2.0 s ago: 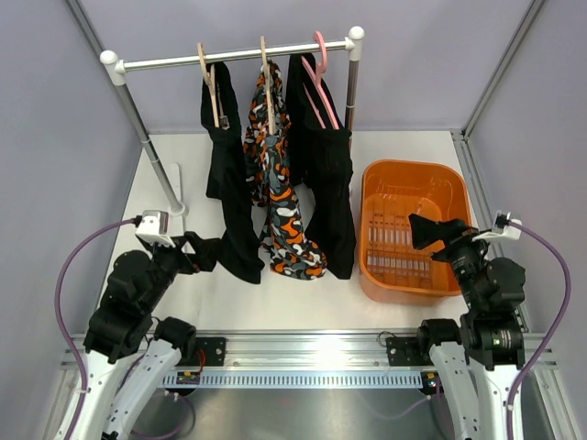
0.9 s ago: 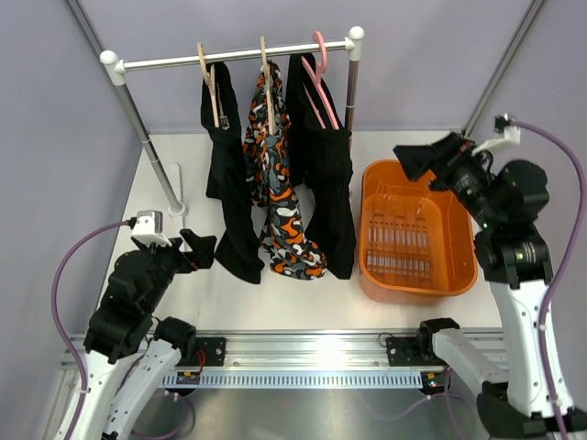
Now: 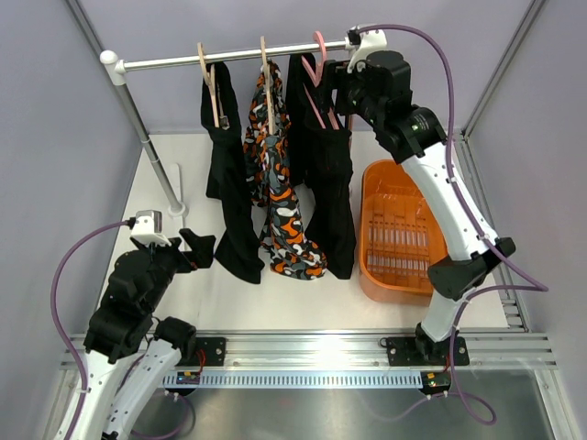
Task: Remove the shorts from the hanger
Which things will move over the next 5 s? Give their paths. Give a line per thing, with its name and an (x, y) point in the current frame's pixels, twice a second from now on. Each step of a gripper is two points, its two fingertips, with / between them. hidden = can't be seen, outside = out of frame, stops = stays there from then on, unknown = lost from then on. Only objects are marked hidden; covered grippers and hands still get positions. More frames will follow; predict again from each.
black shorts with drawstring: (231, 179) (231, 179) (231, 179) (231, 179) (230, 178) (222, 175) (209, 190) (212, 250) (218, 274) (225, 280) (227, 278)
beige hanger: (212, 99) (212, 99) (212, 99) (212, 99) hidden hidden (193, 135) (219, 221) (236, 255) (243, 256) (244, 249)
robot's left gripper: (181, 238)/(213, 236) (156, 191)/(192, 189) (189, 94)/(225, 85) (202, 96)/(231, 90) (217, 100)/(218, 100) (203, 95)/(204, 95) (188, 132)/(188, 132) (218, 232)/(219, 232) (241, 267)/(242, 268) (246, 256)/(246, 257) (245, 254)/(245, 254)
robot's right gripper: (315, 93)/(343, 89) (334, 96)/(366, 92) (356, 118)/(389, 114) (374, 125)/(409, 122) (374, 131)/(409, 127) (372, 136)/(407, 131) (375, 145)/(410, 140) (340, 201)/(365, 190) (313, 239)/(336, 224) (293, 255)/(317, 240) (310, 230)/(311, 230)

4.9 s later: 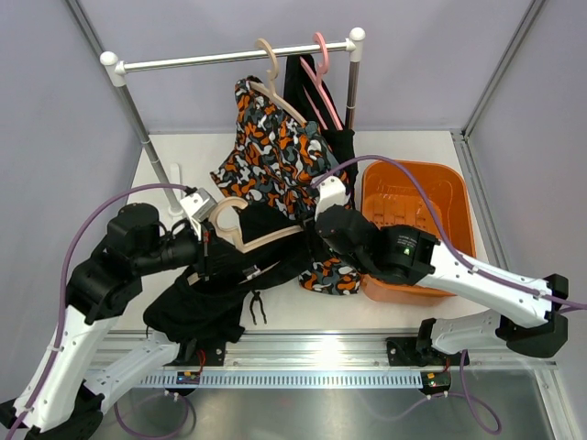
black shorts with drawstring: (226, 280) (231, 274) (235, 271) (239, 273) (296, 232) (435, 179) (428, 199) (420, 219) (407, 238) (404, 243) (404, 244)
beige hanger: (244, 251) (244, 243) (239, 236) (233, 217) (216, 201) (209, 200) (210, 203) (208, 199) (204, 190) (193, 147) (194, 117)
robot's left gripper: (245, 254)/(245, 254) (239, 251)/(239, 252) (226, 258)/(226, 258) (222, 222)/(223, 223) (205, 180)/(205, 180) (202, 193)/(202, 193) (203, 195)/(203, 195) (202, 185)/(203, 185) (200, 176)/(201, 176) (189, 123)/(190, 123) (195, 95)/(196, 95)
robot's right gripper: (302, 239)/(311, 235) (339, 197)/(339, 197) (334, 195)/(334, 195) (288, 237)/(288, 237) (294, 219)/(294, 219) outside (491, 115)/(491, 115) (452, 152)/(452, 152) (418, 189)/(425, 192) (406, 197)/(432, 204) (403, 197)/(429, 201)

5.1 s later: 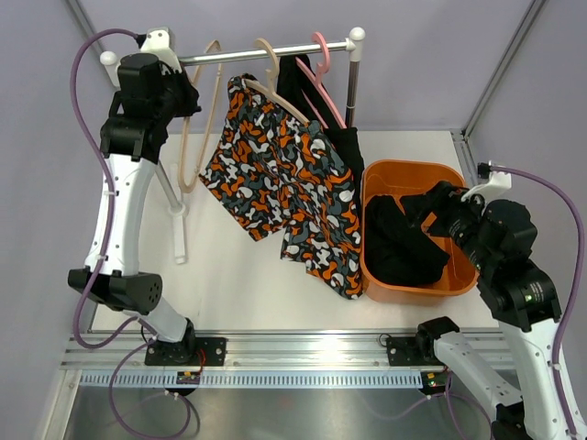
beige hanger: (195, 115) (195, 118) (188, 131) (187, 124) (189, 128) (191, 126) (191, 125) (194, 121) stops
beige hanger: (278, 103) (277, 100) (277, 102) (277, 102) (277, 102) (278, 102) (282, 99) (282, 101) (281, 100) (275, 97) (269, 94)
robot's left gripper: (195, 93)/(195, 93) (194, 102)/(198, 101) (171, 105)/(191, 102) (163, 97)/(189, 95) (278, 111)/(308, 110) (253, 94)/(282, 86) (252, 86)/(277, 79) (263, 95)/(286, 89) (267, 85)/(291, 79) (273, 93)/(284, 91) (270, 93)/(271, 93)
robot's right gripper: (402, 197)/(429, 201) (398, 197)/(425, 200) (397, 199)/(424, 201) (399, 202)/(426, 204) (401, 207)/(428, 209) stops

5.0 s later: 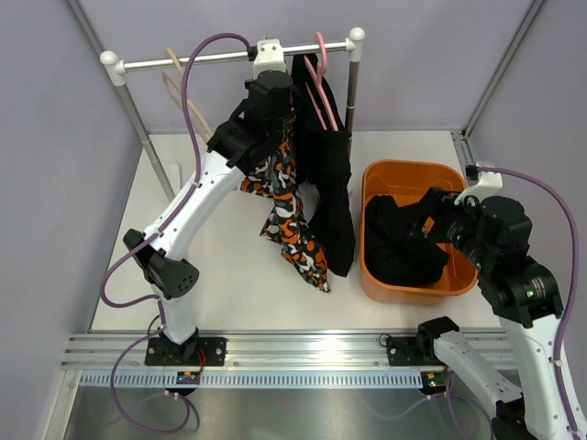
orange camouflage shorts: (283, 179) (268, 168) (248, 245) (231, 274) (222, 288) (223, 284) (228, 279) (220, 293) (224, 298) (285, 258) (322, 257)
beige hanger: (270, 94) (257, 94) (260, 186) (248, 217) (237, 232) (237, 228) (240, 224) (240, 213) (239, 204) (239, 187) (224, 167)
robot's left gripper: (271, 95)/(273, 95) (252, 92)/(253, 92) (254, 181)/(255, 182) (245, 225)/(246, 226) (233, 233)/(234, 234) (229, 240)/(230, 240) (223, 242)/(224, 243) (221, 230)/(222, 231) (233, 197)/(234, 197) (228, 184)/(229, 184) (209, 166)/(211, 166)
robot's right gripper: (400, 209)/(429, 210) (398, 206)/(427, 208) (354, 221)/(377, 214) (287, 227)/(312, 218) (268, 207)/(289, 202) (284, 197)/(284, 197) (312, 173)/(312, 173) (275, 225)/(275, 225) (279, 245)/(279, 245) (344, 168)/(344, 168) (354, 140)/(354, 140)

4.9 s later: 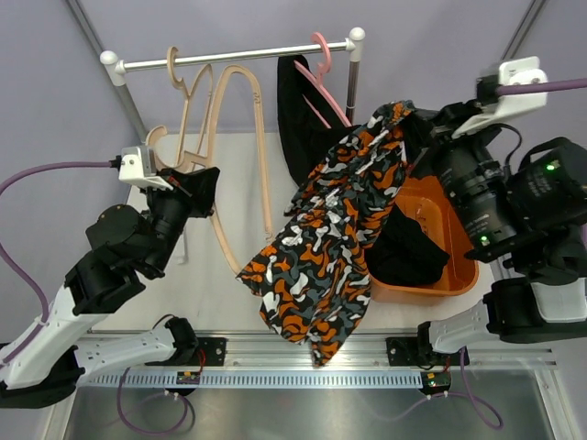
orange camouflage shorts: (330, 235) (301, 318) (337, 258) (380, 229) (424, 201) (429, 196) (456, 162) (457, 152) (428, 186) (415, 209) (412, 214)
beige hanger: (229, 169) (209, 163) (207, 173) (223, 178) (240, 183) (247, 191) (248, 194) (250, 199) (252, 204) (248, 200) (242, 174)
robot's left gripper: (215, 169)/(216, 169) (201, 164)/(202, 164) (200, 173)/(201, 174) (227, 179)/(229, 179) (236, 176)/(238, 176) (242, 182)/(243, 182) (243, 184)/(245, 184) (246, 190)/(248, 190) (248, 193)/(250, 194) (245, 190)/(246, 190) (234, 156)/(235, 156)
robot's right gripper: (404, 107)/(404, 107) (297, 219)/(297, 219) (408, 143)/(408, 143) outside (546, 11)/(546, 11) (491, 41)/(491, 41) outside outside (405, 147)/(405, 147) (379, 240)/(381, 242) (408, 189)/(422, 201)

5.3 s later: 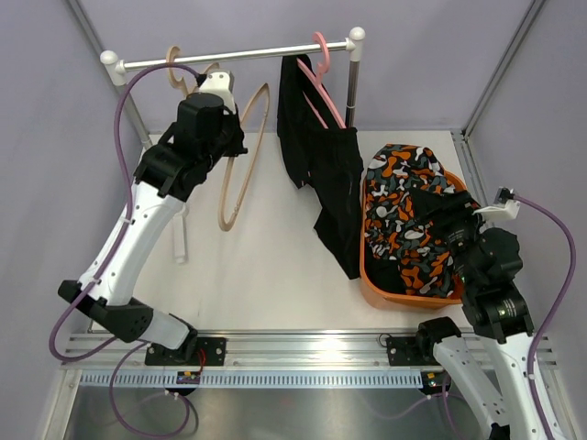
beige hanger: (239, 150) (234, 123) (231, 113) (227, 118) (222, 123) (220, 121) (222, 120) stops
black shorts: (326, 166) (326, 166) (326, 166) (326, 166) (326, 166) (326, 166) (326, 166) (325, 165) (314, 153) (300, 152) (279, 194)
pink hanger: (321, 90) (321, 90) (321, 90) (321, 90) (321, 90) (321, 90) (321, 90) (320, 89) (312, 86) (296, 83) (293, 124)
robot's left gripper: (239, 134)/(241, 134) (233, 101)/(234, 101) (228, 93)/(230, 93) (224, 102)/(230, 102) (208, 100)/(224, 99) (270, 91)/(294, 94) (312, 94)/(335, 94) (311, 82)/(335, 80) (313, 85)/(315, 85) (295, 79)/(296, 79) (286, 107)/(286, 107)
robot's right gripper: (412, 189)/(427, 200) (410, 192)/(426, 201) (409, 194)/(425, 201) (407, 196)/(423, 203) (409, 198)/(425, 205) (409, 204)/(426, 210) (412, 212)/(431, 218) (411, 213)/(430, 219) (410, 213)/(430, 219) (409, 211)/(429, 217) (405, 196)/(427, 201)

